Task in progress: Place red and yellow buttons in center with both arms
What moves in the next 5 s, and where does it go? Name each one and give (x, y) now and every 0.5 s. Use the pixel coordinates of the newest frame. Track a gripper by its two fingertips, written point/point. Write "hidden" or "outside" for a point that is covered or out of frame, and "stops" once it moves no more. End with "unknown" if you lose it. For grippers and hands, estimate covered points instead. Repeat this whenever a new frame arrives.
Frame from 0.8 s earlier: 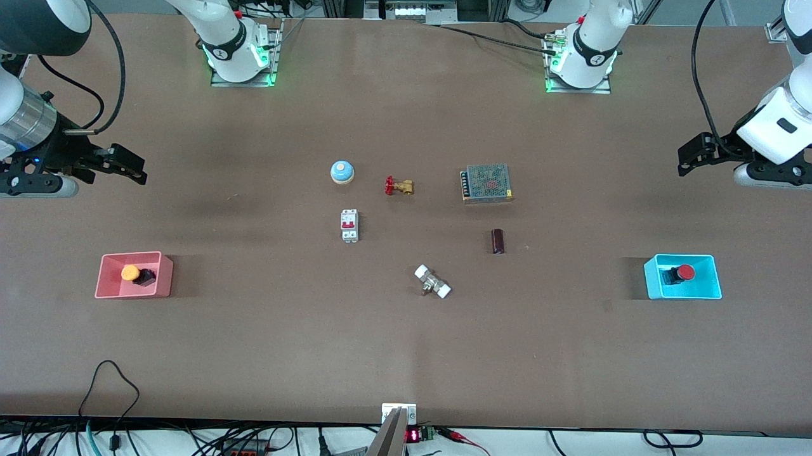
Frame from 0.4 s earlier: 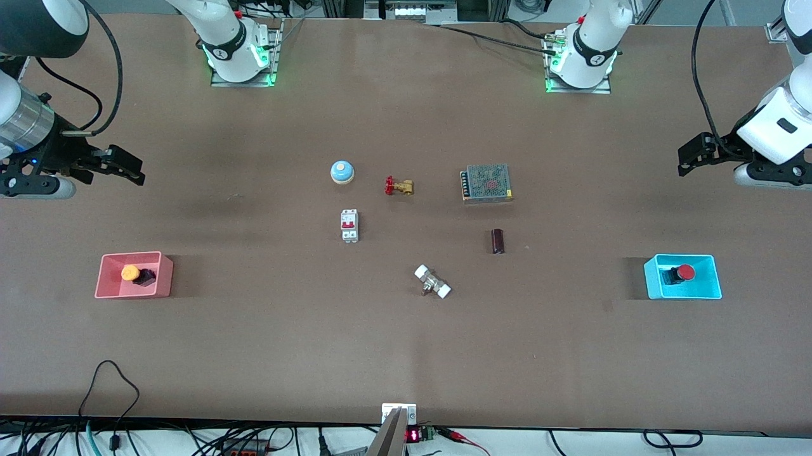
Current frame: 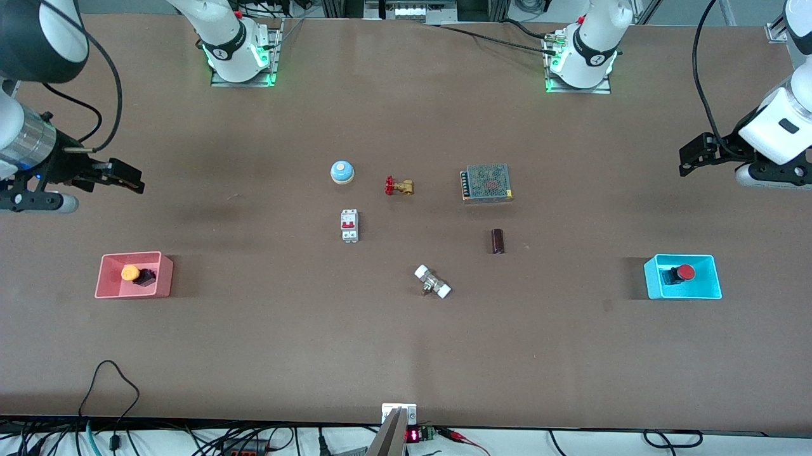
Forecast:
yellow push button: (137, 274) (137, 274) (137, 274) (137, 274) (137, 274) (137, 274) (137, 274) (137, 274) hidden hidden (128, 238)
robot's left gripper: (682, 172)/(733, 176) (684, 173)/(735, 176) (692, 205)/(741, 206) (700, 254)/(743, 252) (663, 282)/(700, 281) (669, 281)/(706, 281) (668, 276)/(692, 276) (683, 280)/(697, 281) (677, 252)/(692, 254) (609, 236)/(623, 239) (572, 238)/(585, 240)
robot's right gripper: (94, 188)/(140, 189) (93, 230)/(134, 229) (91, 258)/(131, 249) (96, 278)/(134, 261) (106, 287)/(142, 269) (111, 289)/(146, 271) (119, 288)/(152, 270) (122, 287)/(150, 271) (130, 284)/(145, 275) (130, 284)/(143, 276) (110, 252)/(125, 246)

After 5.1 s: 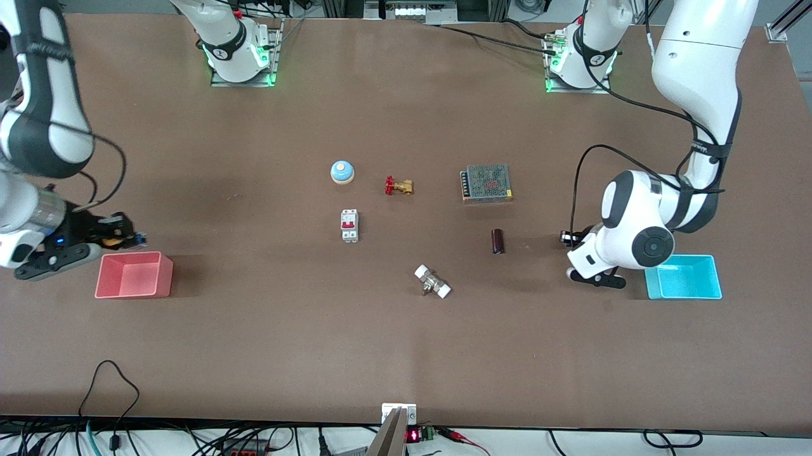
yellow push button: (128, 238) (205, 236) (250, 233) (269, 232) stops
robot's left gripper: (568, 238)/(581, 240) (563, 238)/(575, 240) (563, 238)/(575, 240) (563, 238)/(575, 240) (557, 235)/(583, 240) (565, 239)/(600, 244) (623, 241)/(670, 247) (676, 186)/(728, 196) (669, 180)/(719, 189) (677, 180)/(727, 181) (675, 170)/(726, 173)
robot's right gripper: (118, 247)/(134, 241) (213, 241)/(228, 239) (248, 239)/(262, 237) (260, 238)/(274, 237) (260, 238)/(280, 237) (250, 243)/(284, 240) (202, 241)/(242, 240) (118, 205)/(164, 208) (85, 166)/(133, 172) stops

